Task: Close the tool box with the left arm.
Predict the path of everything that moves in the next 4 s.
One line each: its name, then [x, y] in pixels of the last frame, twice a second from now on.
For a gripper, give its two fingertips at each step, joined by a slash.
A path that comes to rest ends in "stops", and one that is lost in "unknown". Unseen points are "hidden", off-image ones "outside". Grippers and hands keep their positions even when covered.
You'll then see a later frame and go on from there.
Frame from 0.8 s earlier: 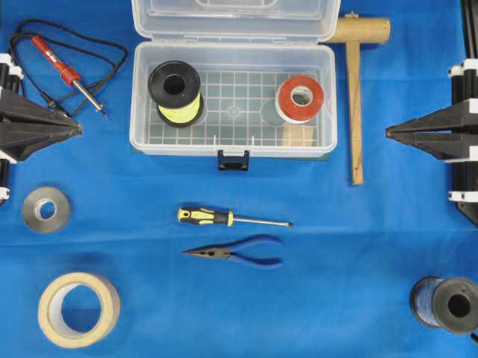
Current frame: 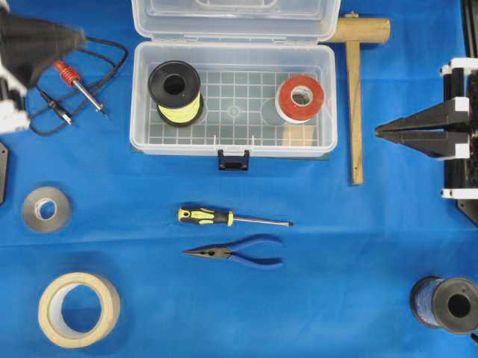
clear plastic tool box: [234, 78] [234, 78] [234, 78] [234, 78] [234, 78] [236, 78] [236, 84] [235, 91] [235, 91]
robot's left gripper: [78, 29]/[80, 37] outside outside outside outside outside/[213, 50] [191, 68]/[195, 126] [192, 107]/[191, 166] [154, 95]/[152, 158]
robot's right gripper: [405, 115]/[404, 104] [399, 119]/[399, 108] [390, 124]/[390, 114] [383, 128]/[383, 118] [383, 128]/[383, 118] [383, 128]/[383, 118] [383, 128]/[383, 118] [383, 128]/[383, 118] [389, 127]/[388, 116]

